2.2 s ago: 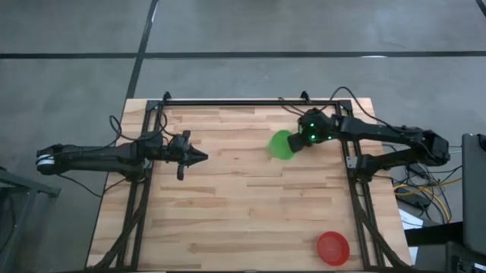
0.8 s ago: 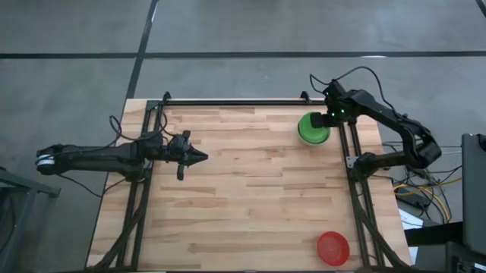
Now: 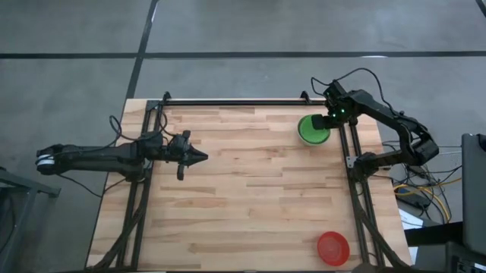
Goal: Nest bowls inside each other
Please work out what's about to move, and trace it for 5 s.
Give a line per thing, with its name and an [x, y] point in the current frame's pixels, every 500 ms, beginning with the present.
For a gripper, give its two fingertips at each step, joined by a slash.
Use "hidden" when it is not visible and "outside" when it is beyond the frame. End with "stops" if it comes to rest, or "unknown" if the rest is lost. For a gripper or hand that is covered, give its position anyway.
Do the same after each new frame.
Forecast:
robot's right gripper: [324, 129]/[325, 129] [323, 128]/[326, 127] [324, 125]/[327, 125] [326, 128]/[328, 128] [326, 124]/[328, 124] [328, 120]/[329, 120] [331, 129]/[332, 128] [334, 138]/[335, 137] [318, 133]/[319, 132] [306, 143]/[306, 141] [310, 160]/[309, 155]

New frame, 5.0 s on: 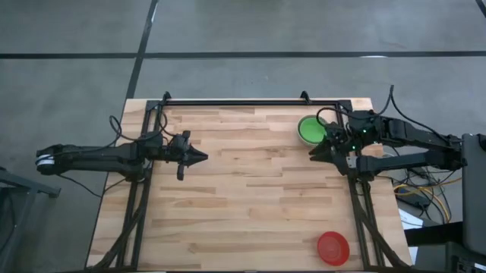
robot's right gripper: [310, 160]/[309, 155] [316, 159]/[314, 155] [313, 162]/[311, 159] [313, 170]/[311, 167] [313, 183]/[311, 181] [310, 189]/[309, 187] [311, 203]/[310, 201] [337, 229]/[335, 226] [339, 239]/[338, 236] [341, 240]/[340, 237] [344, 226]/[344, 223]

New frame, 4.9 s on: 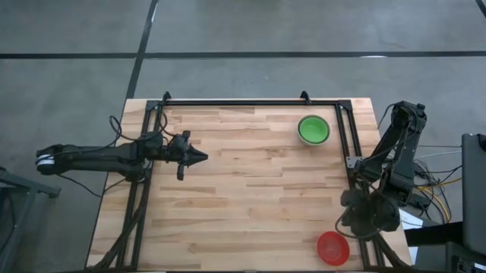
red bowl: [333, 249] [333, 249] [333, 249] [333, 249] [333, 249] [333, 249] [333, 249] [335, 249] [337, 247] [336, 243] [331, 222]
robot's right gripper: [343, 226]/[343, 224] [346, 229]/[347, 226] [344, 231]/[345, 225] [343, 234]/[345, 227] [341, 236]/[343, 229] [340, 238]/[341, 231] [339, 240]/[340, 233] [339, 239]/[340, 234] [339, 238]/[339, 238] [338, 232]/[338, 232] [336, 209]/[336, 209]

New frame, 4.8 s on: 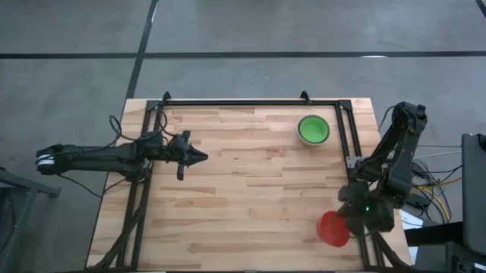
red bowl: [333, 229] [327, 209] [316, 181] [305, 157] [304, 144] [311, 132] [316, 125] [317, 122] [317, 122] [316, 126] [315, 128]
robot's right gripper: [337, 217]/[337, 217] [332, 197]/[332, 197] [323, 174]/[323, 174] [313, 150]/[313, 150] [313, 139]/[313, 139] [320, 131]/[321, 131] [328, 124]/[328, 124] [327, 121]/[327, 121] [328, 122]/[328, 122] [325, 126]/[325, 126] [325, 129]/[325, 129]

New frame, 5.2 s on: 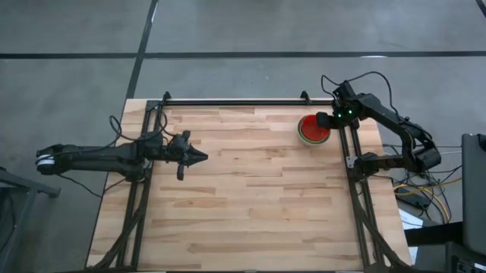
robot's right gripper: [325, 128]/[325, 128] [324, 128]/[326, 128] [323, 124]/[326, 124] [323, 117]/[325, 117] [323, 116]/[324, 116] [324, 130]/[324, 129] [334, 142]/[334, 142] [342, 161]/[342, 161] [339, 164]/[339, 164] [326, 154]/[326, 154] [319, 147]/[319, 147]

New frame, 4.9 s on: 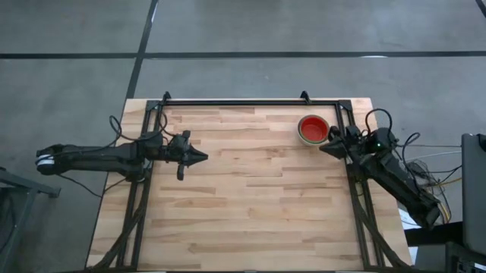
robot's right gripper: [320, 149]/[320, 149] [317, 143]/[317, 143] [315, 141]/[315, 141] stops

